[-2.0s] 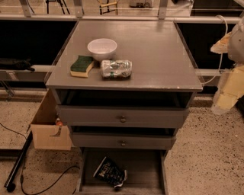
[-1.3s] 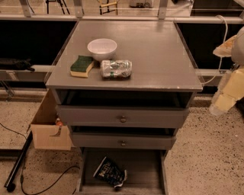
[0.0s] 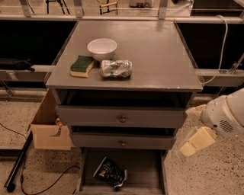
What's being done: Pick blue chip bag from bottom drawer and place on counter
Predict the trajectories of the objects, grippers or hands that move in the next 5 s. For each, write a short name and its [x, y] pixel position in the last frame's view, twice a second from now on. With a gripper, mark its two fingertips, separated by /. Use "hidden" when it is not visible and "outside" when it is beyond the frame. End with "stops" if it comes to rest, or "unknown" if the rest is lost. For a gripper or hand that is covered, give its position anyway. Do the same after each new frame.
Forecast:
white robot gripper with yellow fingers: [179, 156]/[186, 112] [166, 161]/[179, 123] [156, 167]/[170, 133] [150, 170]/[164, 139] [148, 171]/[162, 141] [143, 172]/[158, 145] [135, 173]/[151, 150] [132, 176]/[147, 155] [129, 180]/[145, 159] [125, 184]/[143, 162] [122, 185]/[141, 162]

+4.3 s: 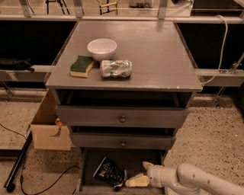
white robot gripper with yellow fingers: [126, 184]/[143, 163] [123, 185]/[141, 162] [120, 186]/[139, 162] [118, 185]/[138, 160] [117, 185]/[138, 159] [116, 186]/[136, 160] [114, 187]/[133, 163] [113, 189]/[130, 165] [109, 187]/[127, 163] [107, 184]/[124, 162] [107, 183]/[124, 161]

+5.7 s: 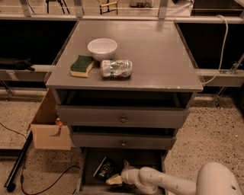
blue chip bag: [111, 173] [111, 173] [111, 172] [111, 171] [111, 170] [112, 168] [113, 162] [125, 164] [136, 165] [144, 166] [147, 165]
white robot gripper with yellow fingers: [106, 182]/[125, 160] [109, 184]/[129, 163] [110, 182]/[126, 165] [112, 178]/[122, 167] [115, 175]/[120, 169] [117, 172]/[119, 169] [119, 166]/[121, 163] [131, 168]/[133, 165] [142, 170]/[144, 167] [151, 171]/[153, 169] [155, 172]/[157, 169]

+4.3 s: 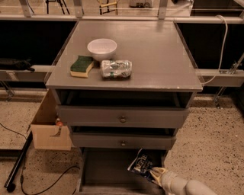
blue chip bag: [143, 166] [146, 165] [148, 164] [151, 161] [153, 156] [155, 142] [159, 128] [162, 118] [164, 113] [172, 91] [174, 74]
white robot gripper with yellow fingers: [150, 171]/[152, 169] [154, 172]/[156, 169] [157, 172]/[160, 169] [161, 170]/[163, 167] [163, 164]/[165, 161] [165, 152]/[168, 148] [170, 138]/[173, 134] [174, 129]/[177, 125] [175, 124]/[178, 120] [186, 101]/[190, 96] [190, 83]/[194, 77]

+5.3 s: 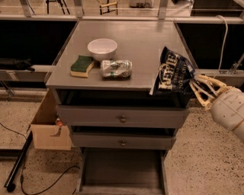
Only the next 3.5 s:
blue chip bag: [174, 74] [171, 64] [162, 53] [162, 63] [160, 67] [157, 68] stops
white robot gripper with yellow fingers: [190, 83]/[194, 77] [185, 71]/[189, 65] [174, 57]/[178, 51] [173, 66]/[177, 60] [171, 71]/[174, 66] [169, 73]/[172, 68] [169, 73]/[172, 68] [167, 76]/[176, 63]

